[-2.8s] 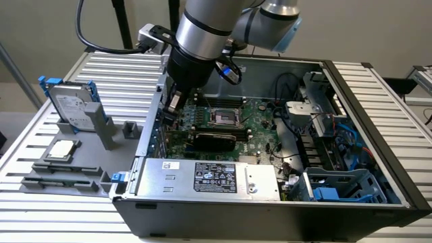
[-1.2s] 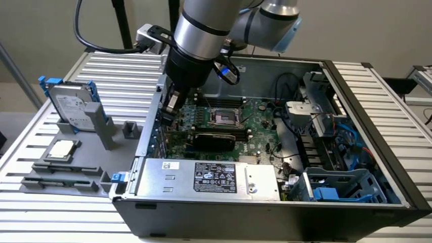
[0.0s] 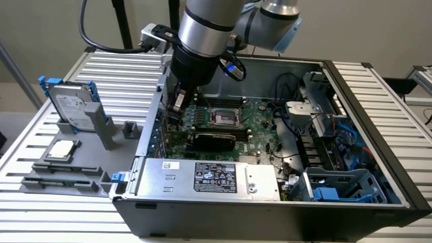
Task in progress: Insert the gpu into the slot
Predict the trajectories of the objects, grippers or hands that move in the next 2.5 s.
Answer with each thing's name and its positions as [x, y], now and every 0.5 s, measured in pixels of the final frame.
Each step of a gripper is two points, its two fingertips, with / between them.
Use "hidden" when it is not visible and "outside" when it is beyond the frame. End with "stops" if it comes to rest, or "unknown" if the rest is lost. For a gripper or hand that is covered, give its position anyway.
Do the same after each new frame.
gripper: [175, 122]/[175, 122] [183, 123]/[183, 123] [191, 124]/[191, 124] [198, 124]/[198, 125] [202, 124]/[202, 124] [202, 124]/[202, 124]

